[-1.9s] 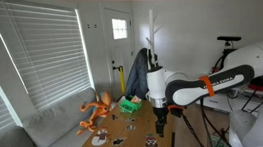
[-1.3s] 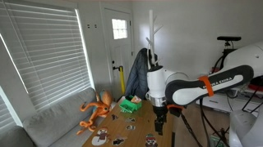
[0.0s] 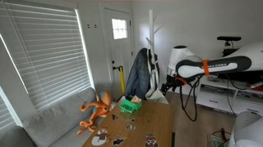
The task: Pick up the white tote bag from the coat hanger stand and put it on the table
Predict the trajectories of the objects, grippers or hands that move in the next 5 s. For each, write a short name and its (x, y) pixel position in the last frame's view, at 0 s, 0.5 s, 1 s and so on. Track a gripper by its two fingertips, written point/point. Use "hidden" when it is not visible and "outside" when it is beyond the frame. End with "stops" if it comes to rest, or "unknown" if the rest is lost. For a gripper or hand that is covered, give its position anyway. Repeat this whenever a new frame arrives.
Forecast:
gripper: (173, 91)/(164, 95) (171, 78)/(165, 84) (166, 65)/(161, 72) (164, 63)/(159, 69) (160, 47)/(156, 55) (155, 42)/(149, 49) (158, 36)/(152, 43) (159, 38)/(152, 44) (160, 41)/(153, 45) (159, 42)/(152, 46) (158, 43)/(151, 46)

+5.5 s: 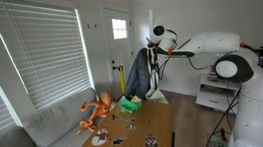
white tote bag: (156, 92) (157, 92) (158, 90) (158, 87) (156, 85) (156, 84) (155, 83) (140, 84) (137, 87) (132, 97) (127, 107)
gripper: (157, 44)/(151, 47) (155, 45)/(154, 46) (154, 43)/(154, 43) (150, 31)/(150, 31) (145, 28)/(145, 28) (153, 15)/(153, 15) (135, 16)/(134, 16) (112, 9)/(112, 9) (107, 10)/(106, 10) (91, 35)/(91, 34) (75, 41)/(74, 41)

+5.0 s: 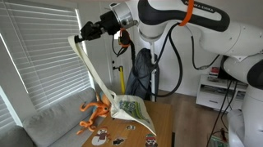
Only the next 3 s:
white tote bag: (127, 107) (124, 124) (117, 135) (118, 137) stops
gripper: (75, 41)/(74, 41) (54, 50)/(54, 50) (59, 70)/(59, 70) (83, 94)/(83, 94) (112, 95)/(112, 96) (127, 105)/(126, 107) (128, 79)/(124, 83)

